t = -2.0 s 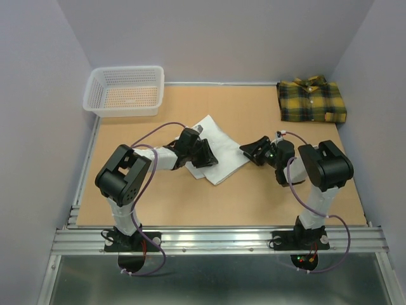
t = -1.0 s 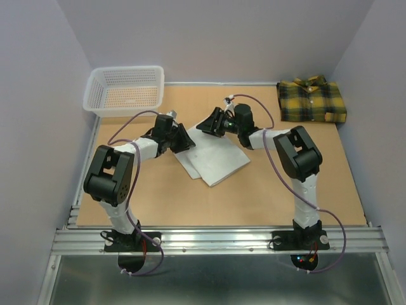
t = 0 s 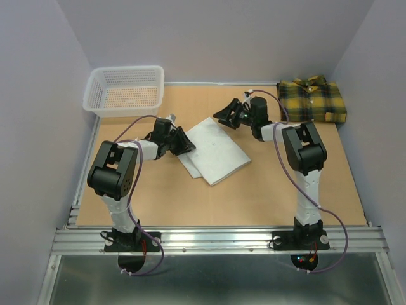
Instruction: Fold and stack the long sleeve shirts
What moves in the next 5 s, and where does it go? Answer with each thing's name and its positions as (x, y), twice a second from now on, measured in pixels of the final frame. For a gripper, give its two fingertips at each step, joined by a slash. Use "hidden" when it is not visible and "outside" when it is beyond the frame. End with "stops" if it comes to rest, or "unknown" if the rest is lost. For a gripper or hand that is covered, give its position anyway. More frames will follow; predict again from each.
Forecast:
white folded shirt: (214, 151) (214, 151) (214, 151) (202, 151) (202, 151) (202, 148) stops
robot's left gripper: (190, 150)/(195, 147) (189, 150)/(194, 147) (189, 151)/(194, 148) (176, 148)/(189, 143) (169, 156)/(179, 152) (175, 139)/(183, 137) (173, 130)/(189, 128) (160, 164)/(173, 158) (167, 151)/(172, 148) (161, 140)/(175, 135) (159, 165)/(176, 157)
robot's right gripper: (212, 116)/(217, 121) (189, 122)/(194, 126) (207, 112)/(212, 117) (229, 118)/(237, 121) (229, 151)/(234, 151) (216, 175)/(217, 175) (207, 168)/(218, 165) (231, 133)/(241, 133) (231, 150)/(235, 150) (230, 158)/(238, 158) (229, 149)/(245, 152)

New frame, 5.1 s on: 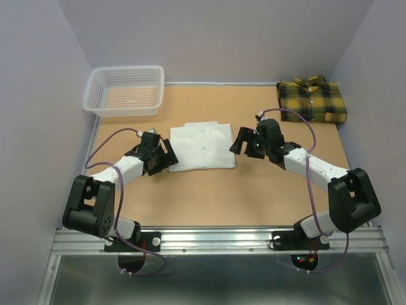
white folded shirt: (202, 147) (202, 147) (202, 147) (202, 146) (200, 146) (197, 144) (198, 145) (198, 148) (202, 157) (227, 150) (268, 129)
robot's left gripper: (161, 169)/(177, 161) (197, 157)/(215, 160) (222, 160)/(237, 172) (224, 157)/(236, 167) (229, 161)/(229, 161) (226, 159)/(226, 159) (225, 161)/(225, 161) (228, 162)/(228, 162) (218, 150)/(232, 157) (156, 132)/(175, 129) (149, 137)/(168, 131)
robot's right gripper: (229, 150)/(245, 153) (237, 146)/(254, 151) (273, 141)/(289, 153) (277, 143)/(293, 156) (274, 145)/(291, 157) (255, 146)/(266, 159) (222, 143)/(229, 155) (210, 145)/(213, 150) (215, 153)/(215, 153) (238, 146)/(238, 146) (282, 122)/(282, 122)

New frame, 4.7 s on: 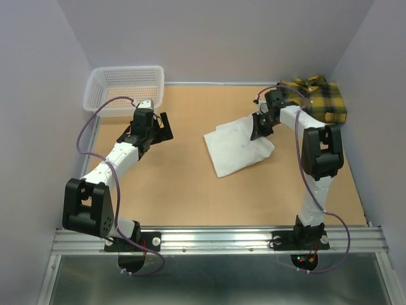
white folded shirt: (239, 146) (279, 122) (279, 121) (256, 134) (246, 139) (244, 140) stops
robot's left gripper: (151, 137)/(170, 133) (148, 137)/(167, 131) (148, 137)/(167, 131) (146, 137)/(166, 131) (147, 136)/(166, 130) (167, 138)/(184, 132) (184, 144)/(201, 138) (196, 133)/(210, 127) (204, 137)/(207, 136) (192, 144)/(207, 139) (211, 167)/(225, 163)
robot's right gripper: (252, 140)/(252, 140) (299, 96)/(299, 96) (267, 132)/(267, 132) (236, 144)/(236, 144) (208, 148)/(219, 140) (232, 125)/(236, 124) (219, 158)/(221, 158) (218, 141)/(226, 140) (241, 136)/(250, 137) (249, 133)/(268, 138) (255, 141)/(271, 151)

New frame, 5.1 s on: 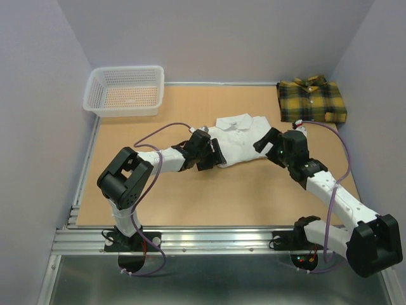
white folded shirt: (242, 140) (243, 141) (243, 142) (244, 140) (239, 138) (235, 139) (234, 142) (241, 130) (260, 87) (291, 70) (308, 75)
robot's left gripper: (213, 167)/(226, 162) (222, 167)/(222, 167) (224, 168)/(224, 168) (228, 163)/(228, 163) (229, 163)/(229, 163) (225, 167)/(225, 167) (205, 168)/(220, 166) (157, 150)/(173, 143) (147, 161)/(164, 154) stops
robot's right gripper: (255, 144)/(271, 154) (254, 158)/(264, 172) (248, 152)/(253, 167) (245, 142)/(247, 158) (240, 135)/(242, 150) (237, 147)/(238, 149) (239, 149)/(239, 149) (247, 127)/(247, 128) (268, 76)/(268, 77) (304, 61)/(305, 62) (320, 64)/(320, 65)

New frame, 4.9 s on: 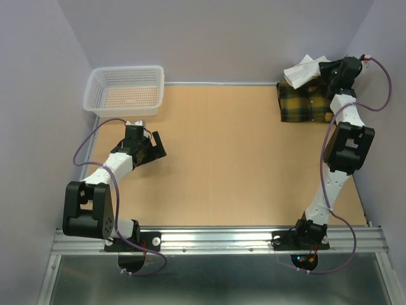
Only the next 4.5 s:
white folded shirt: (308, 71) (307, 92) (306, 101) stops
robot's left gripper: (147, 160)/(165, 153) (148, 162)/(165, 155) (148, 160)/(166, 153) (147, 157)/(165, 151) (145, 155)/(163, 149) (136, 146)/(155, 139) (104, 136)/(128, 128) (82, 153)/(107, 140) (80, 175)/(103, 162) (82, 179)/(106, 167)
robot's right gripper: (319, 63)/(319, 64) (307, 99)/(307, 100) (306, 101)/(308, 112) (319, 95)/(326, 110) (322, 89)/(327, 96) (315, 110)/(322, 120) (346, 86)/(365, 102) (353, 107)/(379, 121) (331, 145)/(356, 153) (325, 148)/(350, 155)

